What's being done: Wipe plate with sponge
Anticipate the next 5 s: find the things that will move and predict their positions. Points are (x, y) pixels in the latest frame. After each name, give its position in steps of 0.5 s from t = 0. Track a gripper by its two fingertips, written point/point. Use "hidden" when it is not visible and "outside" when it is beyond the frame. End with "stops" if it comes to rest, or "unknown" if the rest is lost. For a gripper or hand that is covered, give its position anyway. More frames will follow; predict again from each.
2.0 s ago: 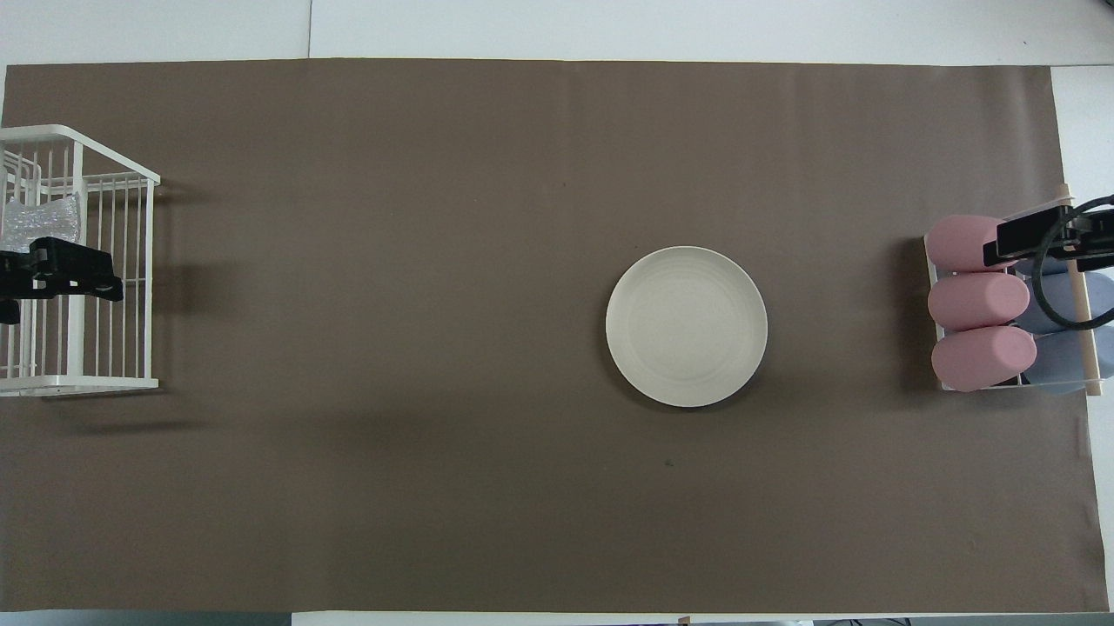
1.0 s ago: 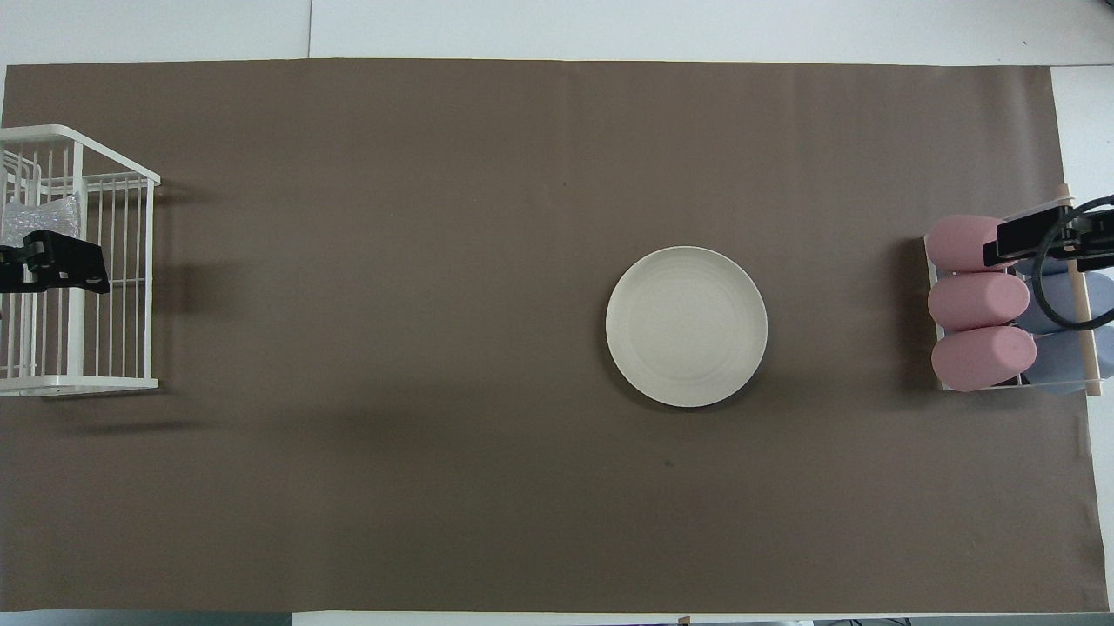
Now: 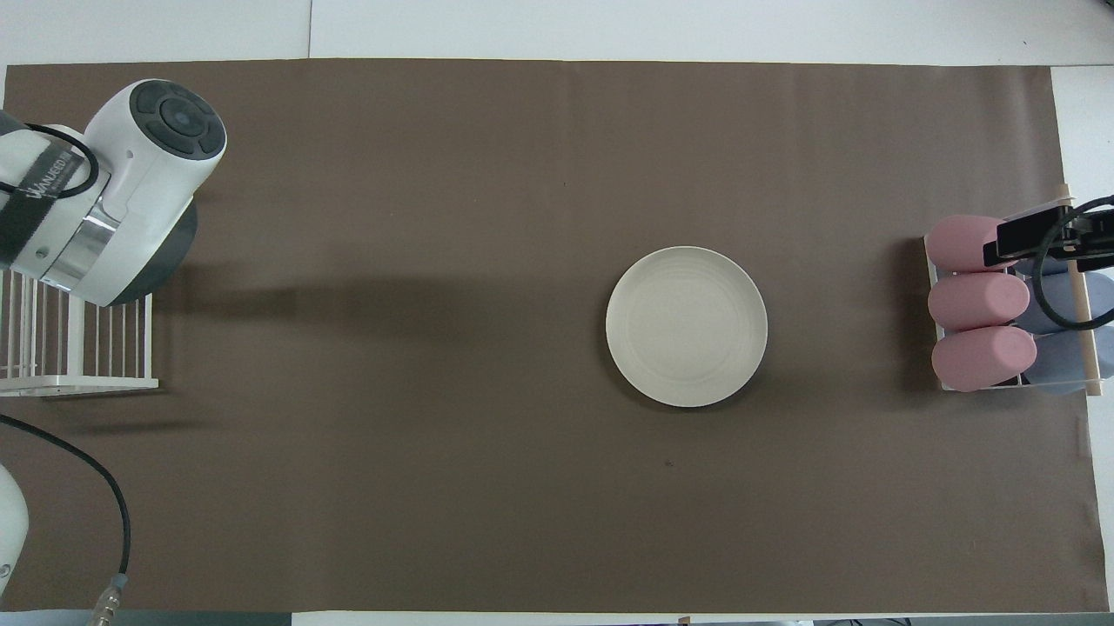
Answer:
silver sponge: hidden hidden hidden hidden hidden hidden (101, 249) (216, 236) (332, 249) (431, 296) (521, 348)
robot's left gripper: (111, 245)/(16, 229) (122, 240)/(34, 212) (103, 240)/(26, 217) (79, 236)/(45, 226) (60, 233)/(57, 232) (25, 206)/(21, 205) (91, 221)/(87, 221) (191, 217)/(189, 218) (309, 217)/(308, 220) (418, 303)/(417, 304) (502, 352)/(502, 353)
robot's right gripper: (1079, 257)/(990, 253) (1079, 257)/(990, 253) (1072, 261)/(983, 257) (1061, 291)/(980, 241) (1011, 311)/(960, 232) (957, 318)/(929, 231) (905, 322)/(884, 233) (872, 333)/(846, 245) (838, 347)/(808, 262) (766, 362)/(731, 279) (650, 367)/(628, 285)

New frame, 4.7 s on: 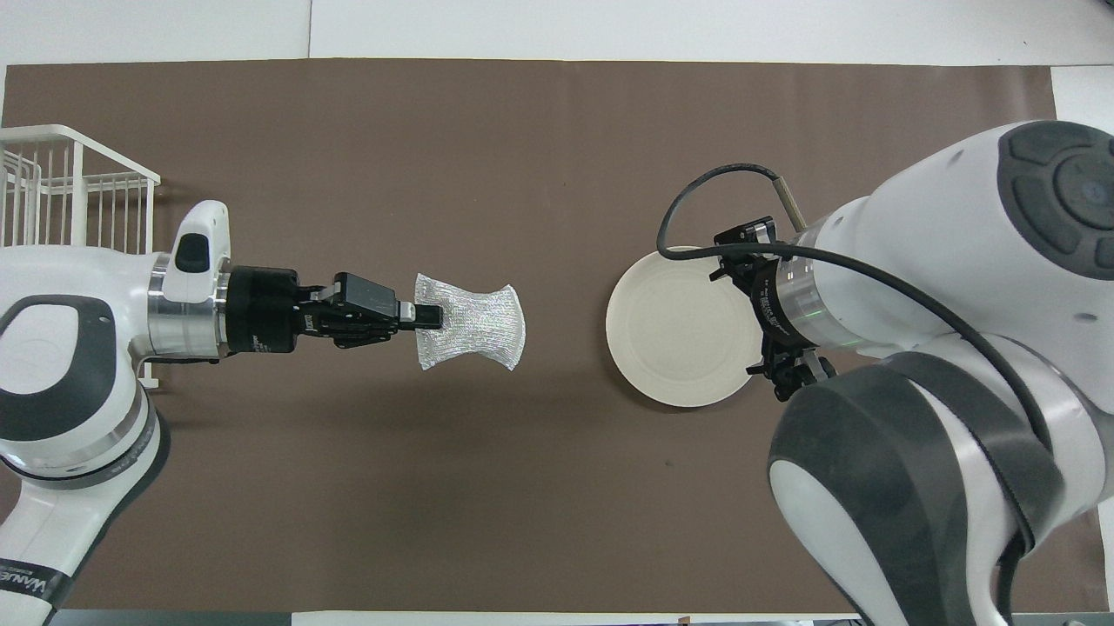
silver sponge: (470, 323) (555, 364) (560, 365) (561, 364) (563, 367) (579, 360) (621, 332) (663, 304) (688, 307) (689, 323) (687, 329)
robot's left gripper: (463, 332)/(463, 333) (530, 364)/(530, 364) (533, 360)/(532, 360) (532, 359)/(532, 359) (534, 361)/(534, 362) (538, 364)/(538, 365) (531, 357)/(528, 366) (513, 345)/(510, 359) (457, 332)/(438, 351) (354, 297)/(311, 320) (256, 308)/(185, 325)
robot's right gripper: (739, 364)/(705, 280) (613, 373)/(595, 290) (594, 390)/(578, 308) (586, 411)/(568, 332) (581, 383)/(575, 356) (582, 372)/(580, 363) (607, 357)/(606, 349) (679, 311)/(679, 304) (701, 325)/(701, 317) (706, 329)/(706, 322) (707, 334)/(707, 327)

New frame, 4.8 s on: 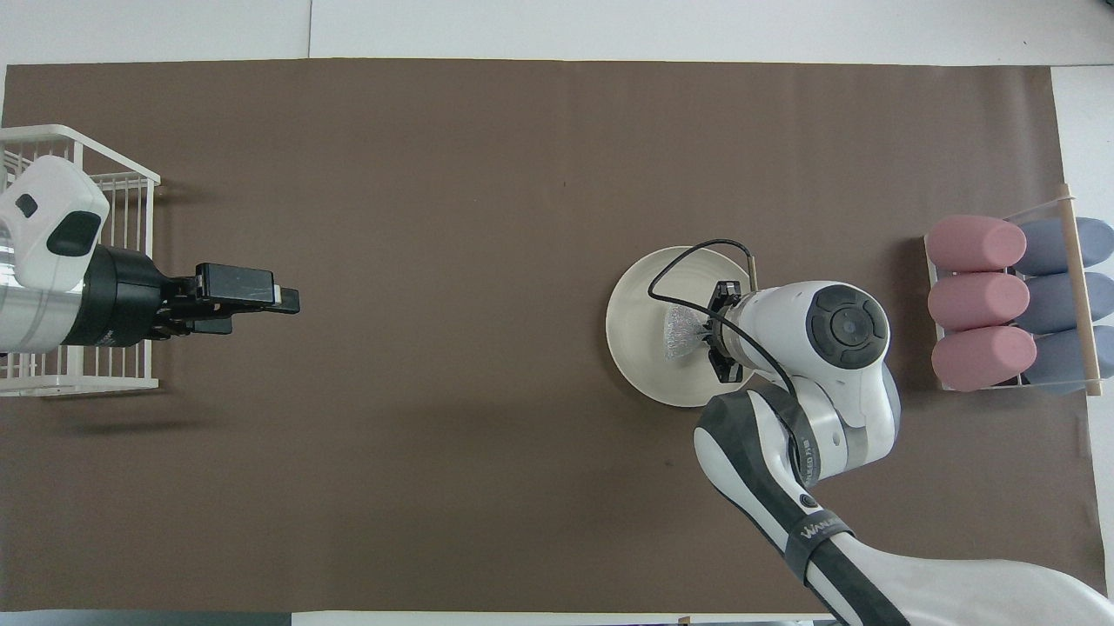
silver sponge: (693, 330) (673, 325) (658, 323) (679, 319) (697, 315) (694, 316) (631, 337) (712, 317) (724, 315) (668, 330) (649, 334)
robot's left gripper: (290, 302)/(227, 322) (179, 318)/(90, 330) (120, 346)/(17, 359) (155, 310)/(62, 322) (148, 294)/(57, 310) (132, 294)/(41, 312) (119, 293)/(29, 313) stops
robot's right gripper: (708, 334)/(707, 327) (699, 320)/(699, 313) (668, 328)/(669, 321) (667, 330)/(667, 323) (721, 315)/(722, 308) (703, 320)/(704, 314) (647, 341)/(647, 334) (726, 318)/(727, 311) (734, 321)/(735, 314) (669, 341)/(670, 334) (664, 350)/(664, 343)

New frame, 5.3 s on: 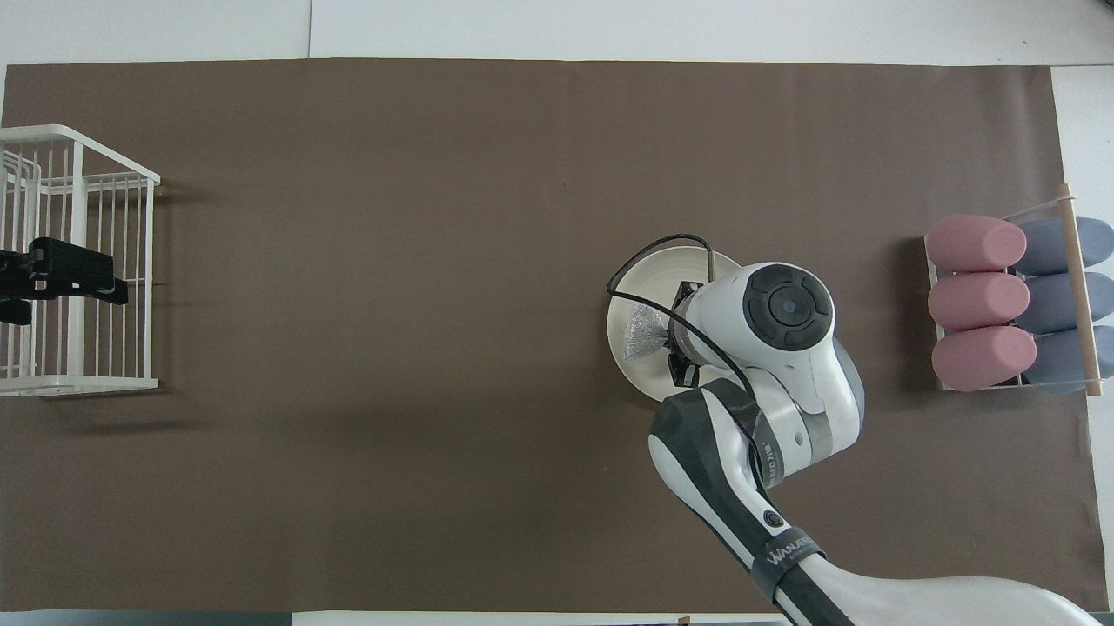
silver sponge: (654, 330) (632, 325) (565, 345) (553, 348) (564, 336) (564, 336) (564, 336) (565, 336) (567, 338) (551, 337) (508, 330)
robot's left gripper: (117, 294)/(26, 314) (117, 294)/(26, 314) (116, 297)/(23, 316) (219, 308)/(154, 332) (380, 311)/(345, 340) (471, 323)/(449, 340) (541, 331)/(521, 346) (555, 339)/(543, 346) (555, 346)/(553, 347) (553, 348)/(552, 348) (543, 352)/(541, 353)
robot's right gripper: (671, 336)/(671, 329) (632, 332)/(632, 324) (570, 364)/(570, 355) (587, 348)/(588, 338) (588, 347)/(588, 338) (588, 347)/(588, 338) (588, 346)/(588, 337) (588, 346)/(588, 337) (588, 344)/(589, 335) (589, 349)/(589, 330) (641, 367)/(633, 288)

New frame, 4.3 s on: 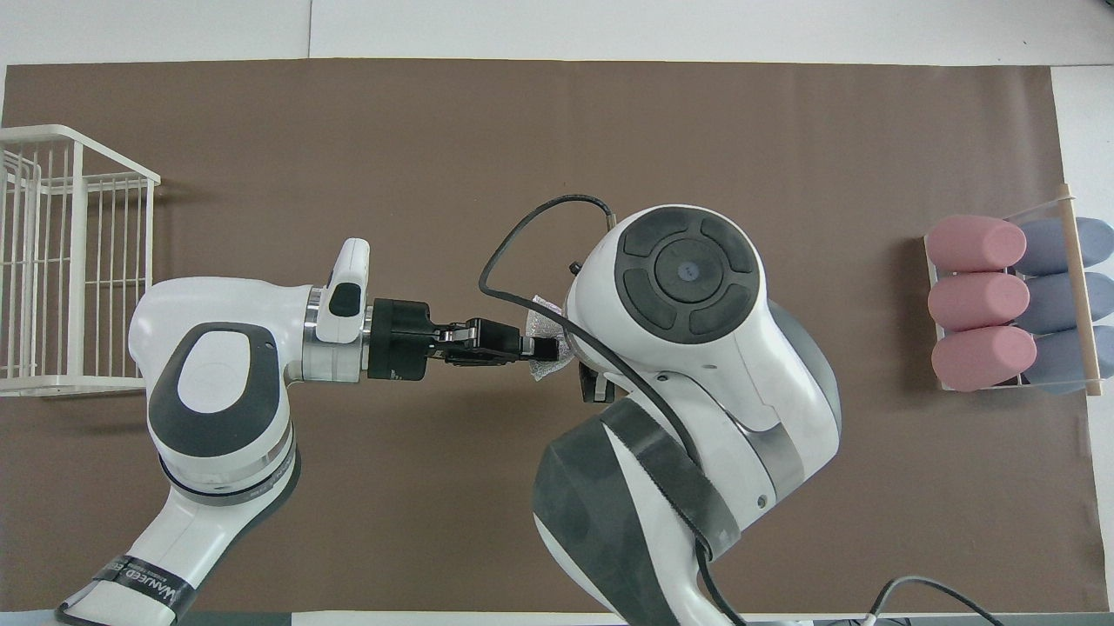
silver sponge: (567, 339) (525, 333) (482, 326) (420, 322) (303, 326) (153, 334) hidden hidden hidden hidden hidden
robot's left gripper: (554, 346)/(553, 347) (552, 351)/(551, 351) (494, 340)/(492, 341) (414, 325)/(411, 326) (295, 335)/(290, 335) (147, 326)/(140, 325) (32, 279)/(25, 277) (2, 237)/outside (35, 229)/(29, 227) (56, 230)/(51, 229) (85, 240)/(37, 220)
robot's right gripper: (588, 344)/(589, 335) (599, 365)/(597, 308) (770, 342)/(746, 263) (1010, 359)/(936, 295) (1101, 348)/(1007, 324) (1082, 337)/(987, 329) (1060, 321)/(968, 312) (1056, 310)/(964, 304) (1061, 289)/(971, 293) (1067, 290)/(977, 292) (1092, 282)/(999, 287)

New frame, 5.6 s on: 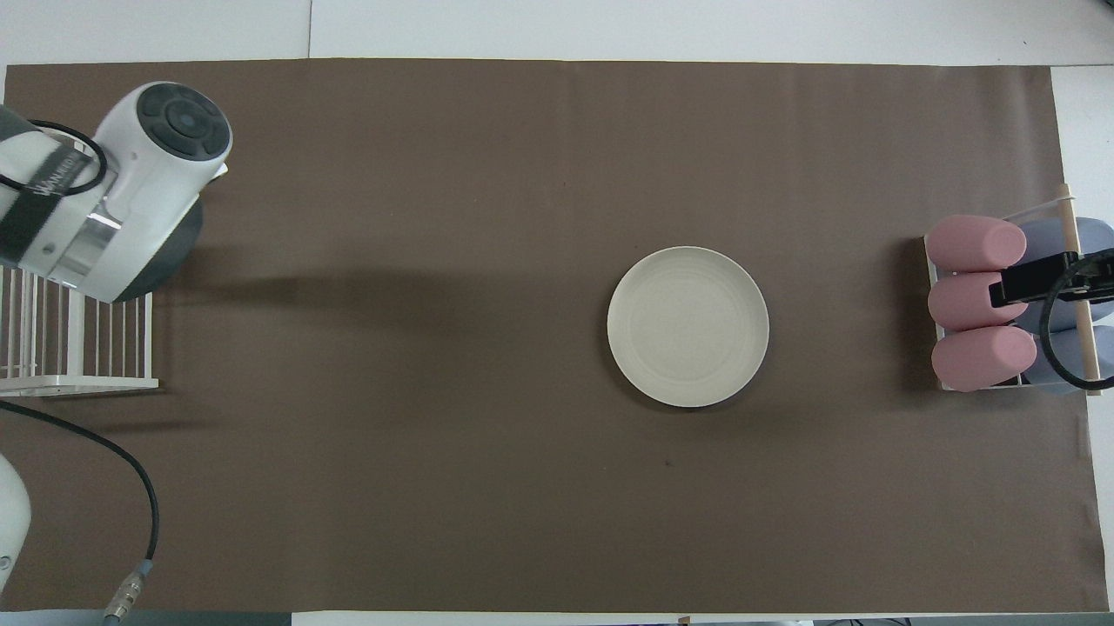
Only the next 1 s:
robot's left gripper: (125, 223)/(27, 214) (81, 190)/outside (60, 261)/outside

